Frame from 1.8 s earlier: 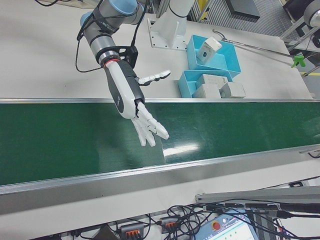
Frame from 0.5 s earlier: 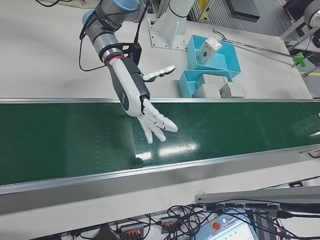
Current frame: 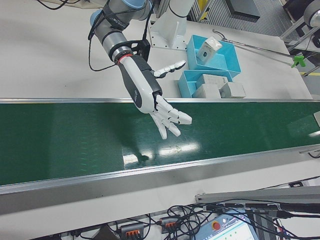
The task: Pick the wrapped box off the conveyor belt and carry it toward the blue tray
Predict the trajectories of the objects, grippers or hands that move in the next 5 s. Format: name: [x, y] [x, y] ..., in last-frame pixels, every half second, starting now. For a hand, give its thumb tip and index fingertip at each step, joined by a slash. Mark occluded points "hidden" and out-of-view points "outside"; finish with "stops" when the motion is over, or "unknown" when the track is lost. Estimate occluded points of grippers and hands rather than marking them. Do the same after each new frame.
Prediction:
wrapped white box: [318, 119] [316, 119] [314, 118] [312, 117] [310, 117] [308, 116] [306, 116] [302, 116] [299, 116] [295, 116] [291, 116]
white five-fingered robot hand: [185, 62]/[191, 121] [190, 58]/[199, 115] [196, 49]/[207, 105] [201, 35]/[216, 89] [201, 33]/[217, 88] [202, 27]/[220, 82] [202, 27]/[220, 82] [197, 42]/[209, 99] [200, 51]/[210, 105] [203, 59]/[213, 110] [204, 67]/[212, 117]

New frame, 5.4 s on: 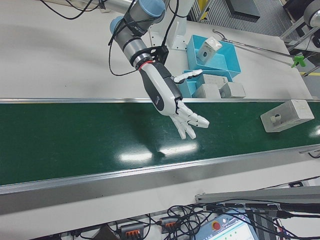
wrapped white box: [287, 116] [281, 116] [275, 116] [269, 117] [262, 117] [255, 117] [248, 117] [242, 117] [235, 117] [231, 115] [231, 110]
white five-fingered robot hand: [202, 71]/[209, 125] [205, 76]/[212, 126] [209, 80]/[216, 128] [210, 84]/[218, 130] [209, 87]/[215, 134] [208, 91]/[214, 138] [214, 95]/[221, 140] [218, 97]/[226, 140] [223, 99]/[231, 140] [224, 100]/[235, 135] [223, 98]/[237, 123]

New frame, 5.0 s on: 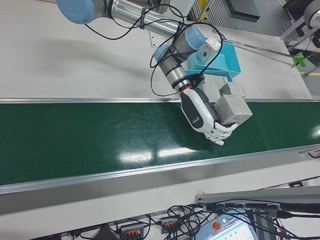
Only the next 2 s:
wrapped white box: [230, 112] [238, 83] [244, 59] [239, 61] [235, 63]
white five-fingered robot hand: [223, 100]/[237, 125] [227, 69]/[246, 94] [230, 44]/[252, 69] [229, 41]/[248, 69] [228, 39]/[244, 70]

